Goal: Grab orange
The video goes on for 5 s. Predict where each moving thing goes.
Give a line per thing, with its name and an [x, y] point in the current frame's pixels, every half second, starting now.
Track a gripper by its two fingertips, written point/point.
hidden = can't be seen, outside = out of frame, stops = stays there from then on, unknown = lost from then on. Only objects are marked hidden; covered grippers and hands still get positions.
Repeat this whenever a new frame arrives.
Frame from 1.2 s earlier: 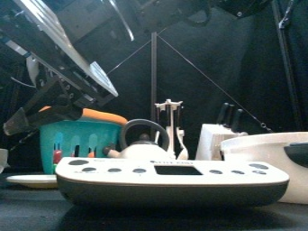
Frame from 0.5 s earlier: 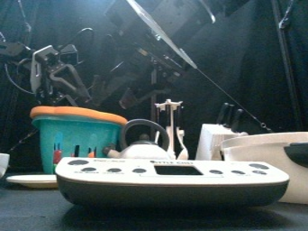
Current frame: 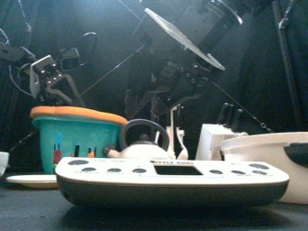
orange toy fruit: [93, 157] [93, 157] [93, 157] [93, 157] [93, 157] [93, 157] [93, 157] [93, 157] [93, 157] [93, 157] [94, 148]
left gripper: [77, 116]/[87, 112] [80, 129]/[91, 126] [79, 139]/[92, 136] [78, 142]/[92, 138] [77, 141]/[93, 138] [77, 141]/[94, 137] [77, 146]/[95, 143] [78, 150]/[95, 149] [80, 159]/[98, 158] [83, 162]/[97, 160] [87, 151]/[99, 149]
right gripper: [129, 117]/[155, 116] [140, 119]/[166, 116] [149, 125]/[173, 121] [156, 126]/[180, 124] [161, 121]/[183, 122] [167, 116]/[186, 121] [166, 118]/[185, 123] [165, 120]/[184, 125] [165, 123]/[184, 127] [166, 125]/[185, 129] [167, 126]/[186, 130]

